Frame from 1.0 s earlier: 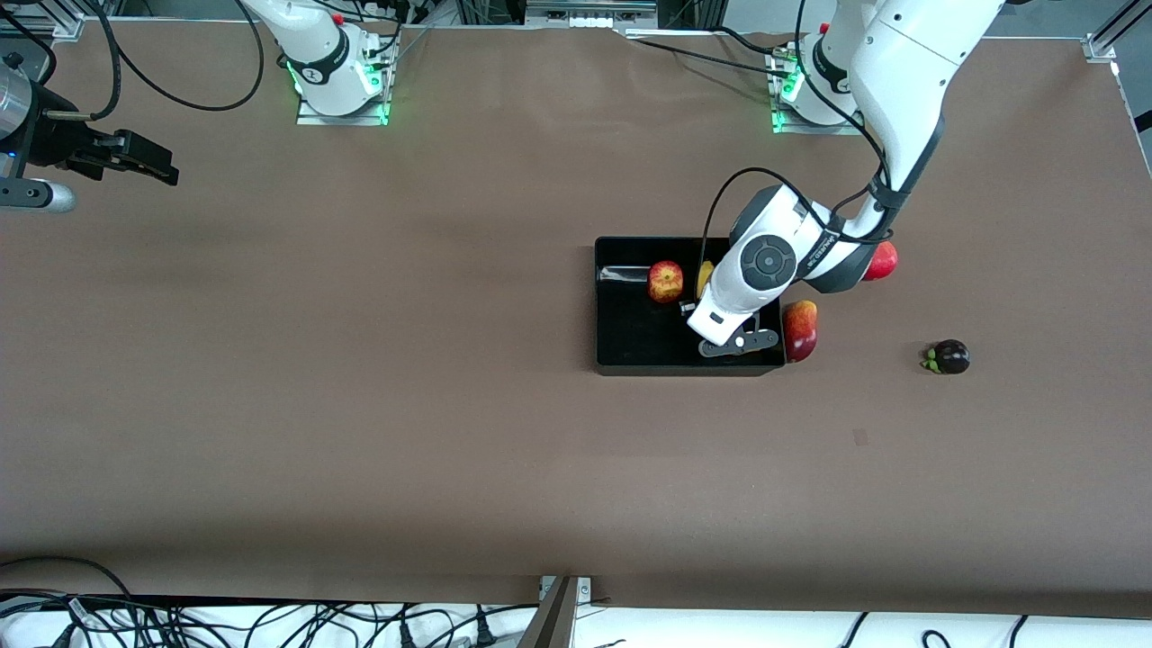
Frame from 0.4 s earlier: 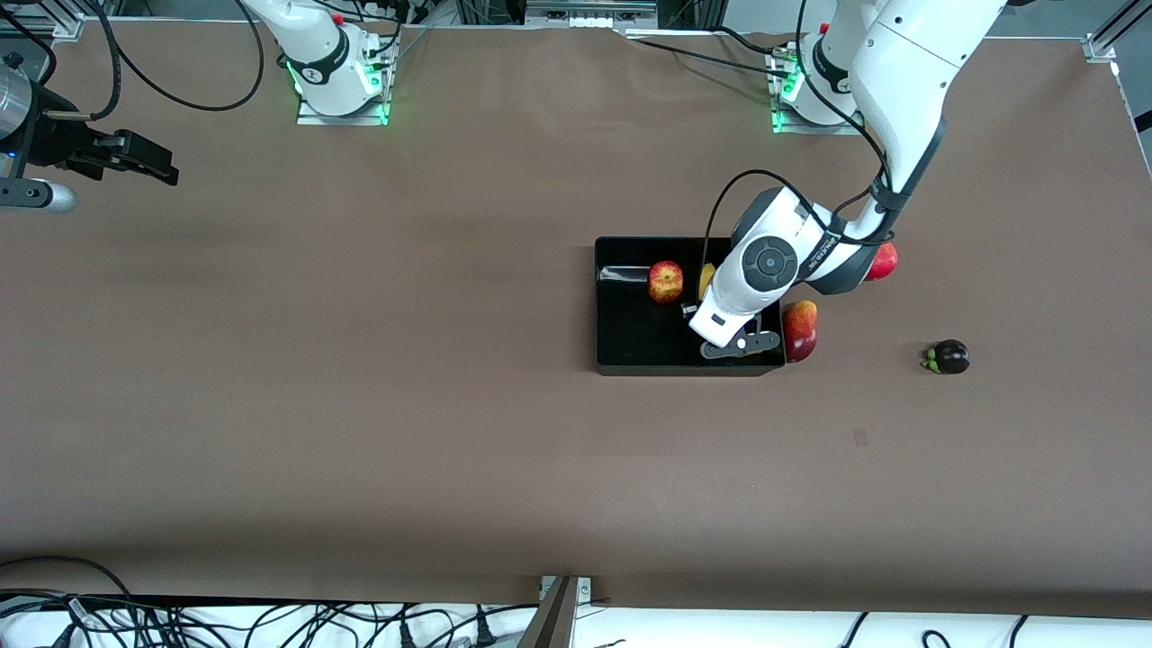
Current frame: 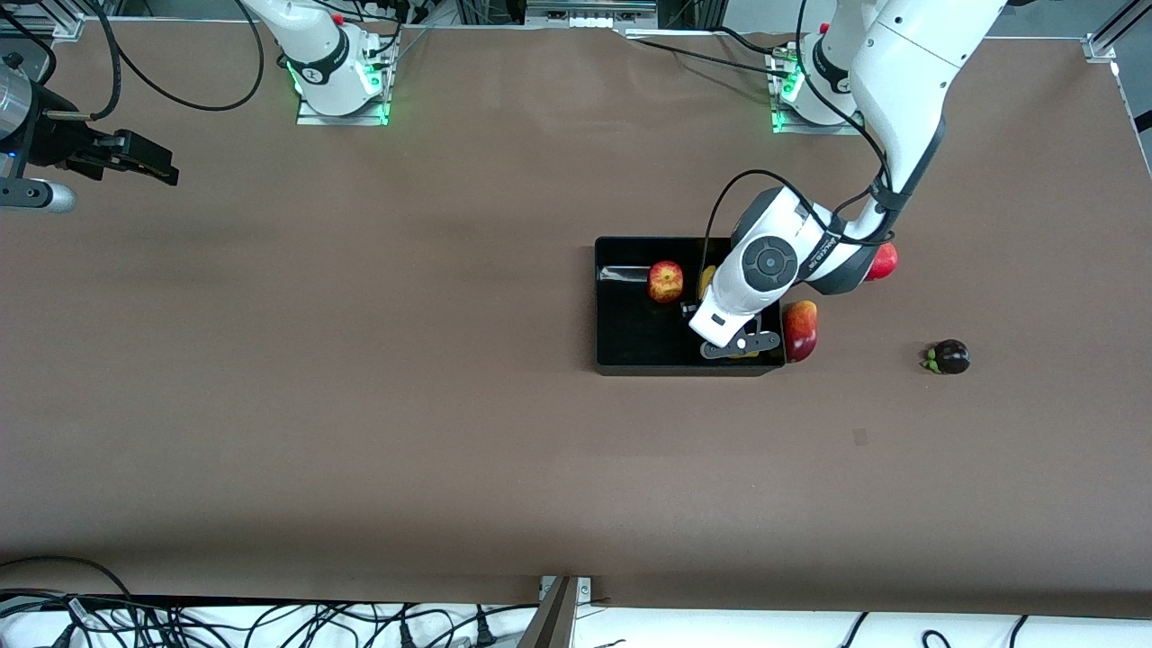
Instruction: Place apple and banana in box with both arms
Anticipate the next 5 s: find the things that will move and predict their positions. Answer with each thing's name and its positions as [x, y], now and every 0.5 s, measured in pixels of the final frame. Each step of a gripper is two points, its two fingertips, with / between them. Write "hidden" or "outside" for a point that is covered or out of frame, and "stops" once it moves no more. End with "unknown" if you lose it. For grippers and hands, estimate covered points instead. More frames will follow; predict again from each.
robot's left gripper: [688, 318]/[726, 312] [694, 311]/[741, 303] [715, 296]/[766, 286] [776, 274]/[834, 264] [879, 248]/[946, 245] [971, 228]/[1044, 229] [1013, 213]/[1093, 213] [1019, 210]/[1101, 213] [1014, 209]/[1094, 214] [1009, 209]/[1089, 214] [1002, 209]/[1080, 213]

